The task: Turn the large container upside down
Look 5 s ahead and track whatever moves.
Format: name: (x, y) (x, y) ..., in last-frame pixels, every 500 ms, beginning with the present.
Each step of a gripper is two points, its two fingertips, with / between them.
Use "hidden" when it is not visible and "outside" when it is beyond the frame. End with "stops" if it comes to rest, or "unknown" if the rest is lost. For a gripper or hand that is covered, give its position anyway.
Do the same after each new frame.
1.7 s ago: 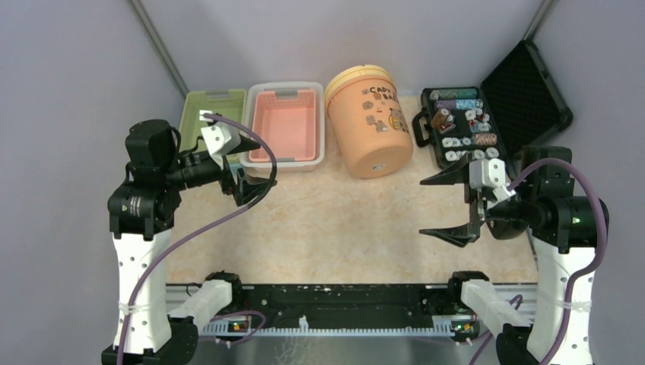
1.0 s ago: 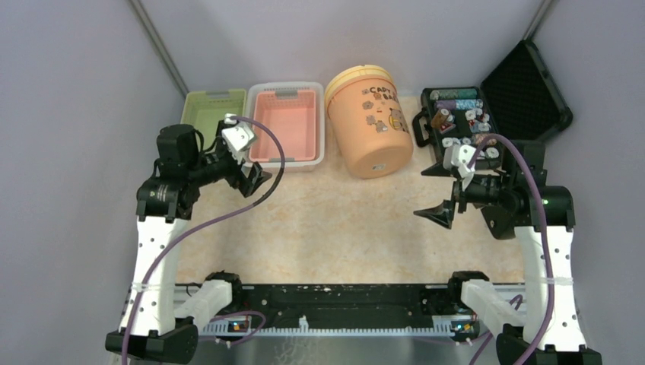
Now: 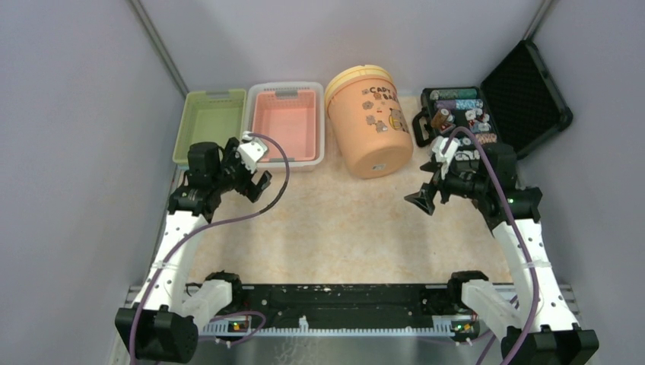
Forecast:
orange bucket: (370, 125) (370, 125) (370, 125) (370, 125) (370, 125) (370, 125) (370, 125) (370, 125) (370, 125) (374, 127) (382, 134)
yellow bucket: (368, 117) (368, 117) (368, 117) (368, 117) (368, 117) (368, 117) (368, 117) (368, 117) (368, 117) (371, 119) (377, 127)
robot's left gripper: (248, 161)/(269, 182) (242, 157)/(265, 176) (241, 161)/(264, 178) (247, 144)/(269, 163) (257, 129)/(279, 150) (271, 125)/(290, 147) (305, 80)/(323, 98) (322, 84)/(337, 97) (327, 77)/(342, 88) (332, 81)/(343, 88) (341, 104)/(343, 107)
robot's right gripper: (404, 196)/(419, 168) (402, 192)/(418, 165) (398, 190)/(415, 164) (398, 186)/(417, 163) (401, 182)/(422, 158) (402, 179)/(424, 156) (404, 177)/(427, 155) (409, 166)/(434, 143) (413, 167)/(437, 145) stops

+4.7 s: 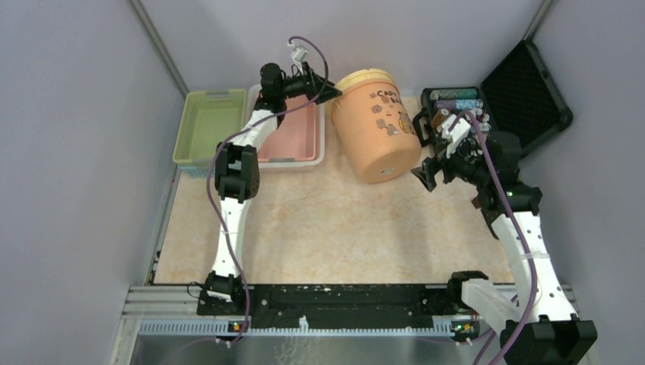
orange bucket: (377, 129) (387, 139) (392, 133) (396, 126) (395, 123) (396, 147) (398, 157) (391, 161) (380, 135) (371, 132) (355, 151)
yellow bucket: (374, 121) (380, 132) (382, 127) (384, 121) (382, 118) (384, 136) (391, 147) (386, 151) (377, 124) (364, 119) (341, 136)
robot's left gripper: (336, 86)/(342, 92) (343, 113)/(344, 114) (345, 116)/(345, 116) (359, 125)/(359, 125) (367, 124)/(367, 124) (373, 153)/(373, 153) (376, 175)/(376, 175) (366, 185)/(366, 185) (364, 161)/(364, 161) (365, 160)/(365, 160) (352, 177)/(352, 177)
robot's right gripper: (412, 169)/(436, 146) (411, 170)/(433, 144) (410, 175)/(430, 148) (408, 175)/(427, 147) (408, 172)/(429, 144) (418, 145)/(447, 123) (427, 118)/(460, 99) (421, 120)/(450, 102) (425, 129)/(455, 105) (424, 136)/(454, 110) (422, 134)/(451, 109)

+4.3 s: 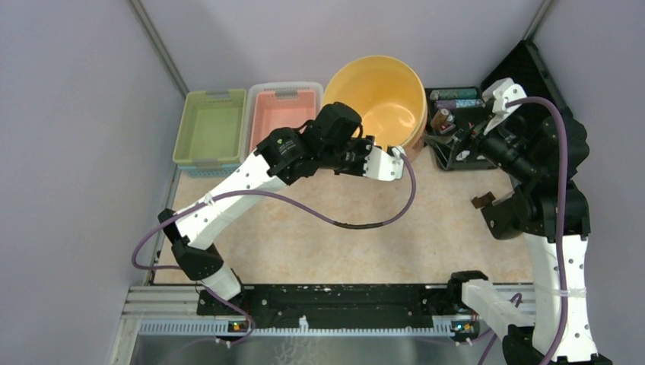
orange bucket: (378, 123) (363, 142) (347, 161) (332, 180) (306, 188) (300, 190) stops
yellow bucket: (375, 111) (352, 128) (330, 144) (307, 161) (280, 145) (312, 129) (362, 121) (401, 130) (416, 159) (420, 174) (422, 183)
robot's left gripper: (366, 156)/(366, 156) (361, 173)/(361, 173) (334, 181)/(334, 181) (278, 209)/(278, 209) (253, 207)/(253, 207) (258, 199)/(258, 199) (328, 173)/(328, 173) (366, 173)/(366, 173) (385, 199)/(385, 199) (391, 197)/(390, 198) (402, 184)/(393, 201)
robot's right gripper: (425, 135)/(455, 109) (424, 137)/(454, 111) (420, 131)/(447, 106) (415, 135)/(440, 109) (407, 146)/(424, 115) (404, 151)/(419, 117) (445, 150)/(481, 95) (432, 165)/(457, 114) (434, 174)/(458, 122) (435, 179)/(459, 127) (435, 179)/(459, 128)

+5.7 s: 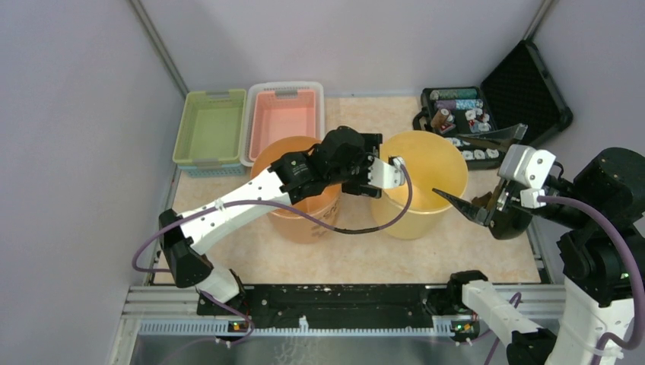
orange bucket: (298, 190) (294, 190) (249, 195) (210, 200) (197, 201) stops
yellow bucket: (419, 184) (419, 184) (419, 184) (419, 184) (419, 184) (419, 184) (419, 184) (417, 184) (406, 184) (387, 178) (377, 171)
robot's left gripper: (366, 141)/(366, 175) (340, 141)/(344, 160) (284, 151)/(292, 170) (245, 149)/(256, 168) (239, 136)/(258, 164) (297, 124)/(310, 155) (339, 140)/(349, 169) (331, 138)/(348, 161) (313, 135)/(333, 153) (301, 128)/(323, 145) (297, 126)/(318, 144)
robot's right gripper: (432, 185)/(454, 134) (428, 184)/(448, 135) (421, 181)/(439, 136) (415, 207)/(428, 170) (417, 226)/(426, 192) (417, 216)/(427, 185) (410, 217)/(415, 193) (406, 210)/(407, 202) (399, 210)/(399, 208) (382, 189)/(382, 188) (384, 167)/(384, 167)

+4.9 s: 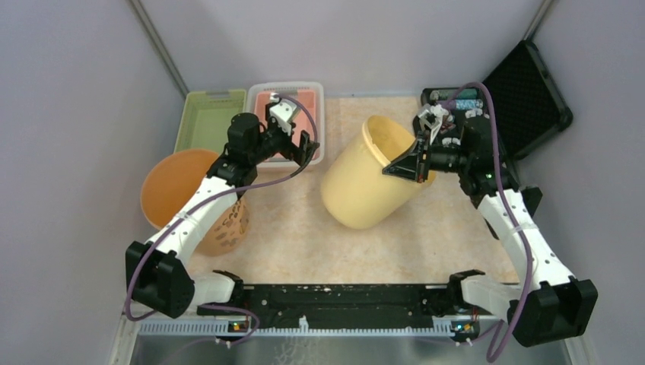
yellow bucket: (377, 172) (375, 166) (369, 166) (370, 170) (374, 169) (373, 172) (369, 175) (365, 182) (364, 182) (368, 177) (373, 173)
robot's left gripper: (297, 125)/(319, 143) (298, 131)/(318, 150) (299, 144)/(318, 163) (304, 153)/(322, 169) (317, 132)/(335, 145) (324, 142)/(341, 150) (322, 147)/(338, 154) stops
robot's right gripper: (383, 168)/(383, 168) (391, 165)/(392, 164) (393, 180)/(394, 179) (397, 185)/(403, 179) (397, 184)/(412, 172) (399, 183)/(415, 171) (404, 166)/(419, 158) (404, 168)/(417, 163) (401, 164)/(409, 162) (402, 163)/(410, 160) (408, 161)/(417, 158)

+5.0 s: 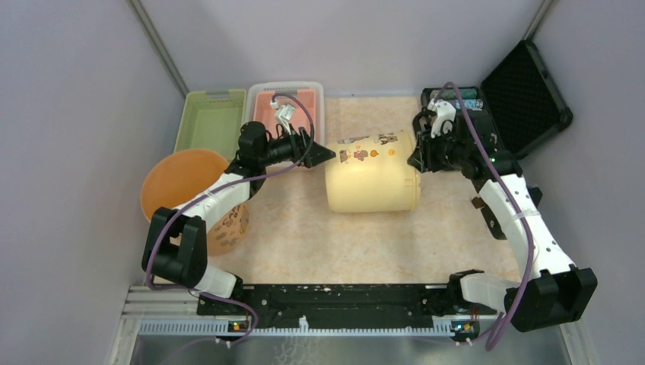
yellow bucket: (373, 173) (375, 172) (373, 172) (376, 172) (382, 168) (384, 167) (386, 165) (390, 163) (390, 162) (388, 160) (376, 157)
robot's left gripper: (324, 149)/(336, 153) (324, 150)/(335, 154) (318, 148)/(330, 152) (312, 144)/(324, 147) (313, 145)/(324, 149) (332, 163)/(341, 166) (341, 163)/(350, 165) (345, 162)/(353, 163) (349, 160)/(354, 160) (350, 157)/(354, 157) (352, 147)/(352, 151)
robot's right gripper: (408, 161)/(417, 157) (413, 158)/(418, 156) (411, 157)/(416, 155) (416, 155)/(421, 155) (425, 156)/(428, 156) (425, 154)/(429, 154) (427, 153)/(430, 153) (429, 152)/(433, 153) (432, 151)/(436, 152) (432, 151)/(436, 151) (426, 162)/(429, 163)

